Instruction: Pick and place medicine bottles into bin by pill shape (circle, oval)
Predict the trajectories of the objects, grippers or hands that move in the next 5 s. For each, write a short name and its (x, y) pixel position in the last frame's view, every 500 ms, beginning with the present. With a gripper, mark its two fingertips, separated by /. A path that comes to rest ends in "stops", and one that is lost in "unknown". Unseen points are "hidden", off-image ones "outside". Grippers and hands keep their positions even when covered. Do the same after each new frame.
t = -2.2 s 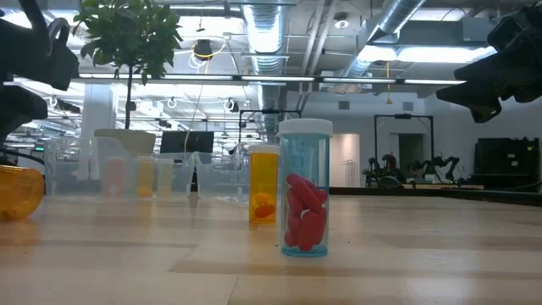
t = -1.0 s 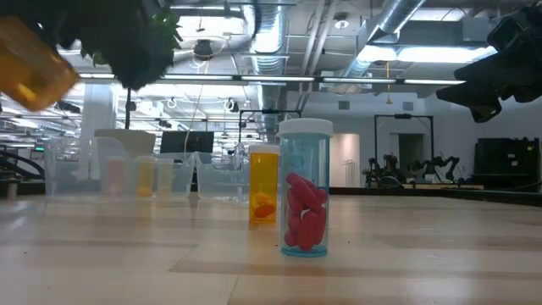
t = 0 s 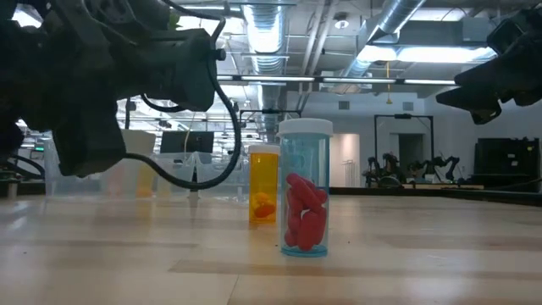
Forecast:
wide orange pill bottle: hidden hidden hidden hidden hidden hidden hidden hidden (1, 164) (81, 139) (214, 97)
left gripper: outside outside outside (65, 91)/(71, 83) outside outside outside outside (0, 137)/(7, 130) (76, 117)/(86, 112) (203, 84)/(219, 83)

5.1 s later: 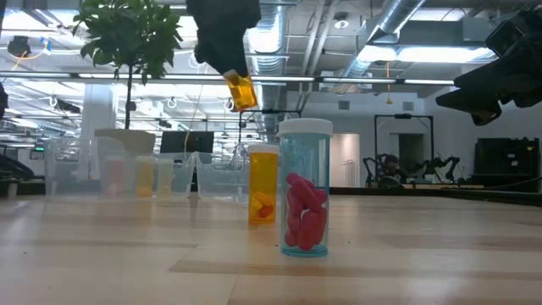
wide orange pill bottle: (240, 89) (255, 123) (249, 143) (243, 163) (238, 180) stops
left gripper: (229, 77)/(246, 77) (246, 113)/(261, 114) (240, 128)/(254, 131) (235, 144)/(246, 148) (235, 151)/(244, 154) (256, 122)/(260, 117) (276, 92)/(276, 80) (262, 132)/(268, 133) (255, 151)/(269, 161) (260, 152)/(270, 161) (265, 153)/(270, 160)

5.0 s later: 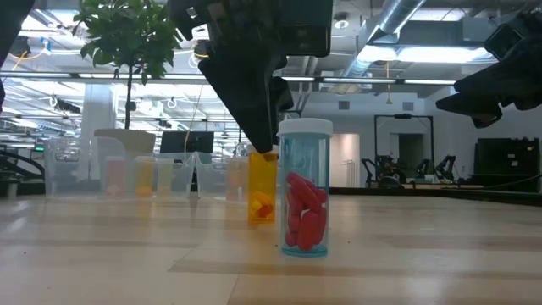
slim orange pill bottle: (263, 184) (272, 149) (277, 114) (270, 115) (261, 155) (262, 169) (263, 181) stops
left gripper: (265, 153)/(270, 160) (275, 121)/(279, 123) (280, 90)/(283, 91) (273, 100)/(275, 100) (264, 143)/(265, 143) (264, 156)/(266, 156) (265, 163)/(267, 163) (268, 144)/(271, 143) (272, 126)/(274, 123) (274, 63)/(279, 59) (291, 18)/(293, 12)

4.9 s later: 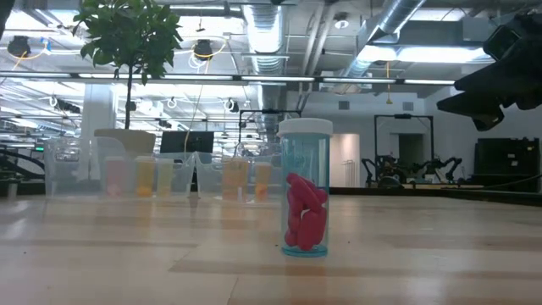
blue bottle with red pills: (305, 187) (305, 187) (305, 187) (305, 181) (305, 152) (305, 123) (300, 96) (285, 104) (281, 142) (274, 174) (271, 180)
left gripper: (276, 4)/(283, 0) (335, 66)/(321, 64) (321, 103)/(316, 138) (303, 139)/(304, 161) (305, 116)/(305, 133) (306, 93)/(307, 105) (302, 75)/(303, 82) (287, 91)/(288, 93) (284, 131)/(285, 132) (276, 165)/(278, 165) (273, 168)/(276, 168)
right gripper: (436, 105)/(454, 85) (444, 107)/(468, 83) (444, 116)/(468, 94) stops

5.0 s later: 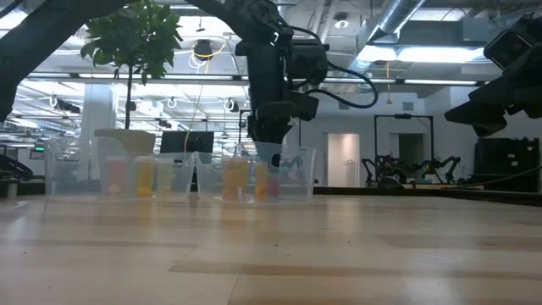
left gripper: (274, 168)/(276, 168) (272, 171)/(276, 169) (274, 126)/(279, 122) outside outside outside outside outside outside outside outside

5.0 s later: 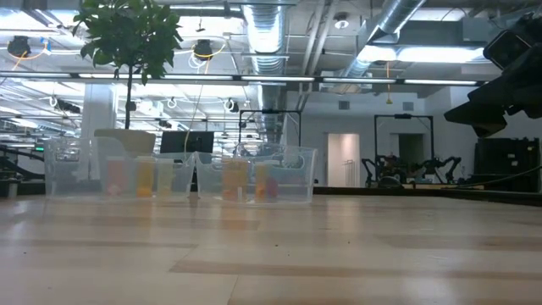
wide orange pill bottle: hidden (87, 170) (163, 138) (257, 97) (246, 133) (252, 139) (250, 139) (247, 151) (246, 164) (248, 175) (249, 180)
left gripper: outside (69, 147)/(87, 145) (150, 120)/(162, 118) (252, 86)/(256, 85) (242, 125)/(246, 124) (248, 130)/(251, 128) (247, 130)/(250, 128) (241, 139)/(245, 141) (238, 151)/(243, 155) (240, 164)/(245, 164) (242, 169)/(246, 167)

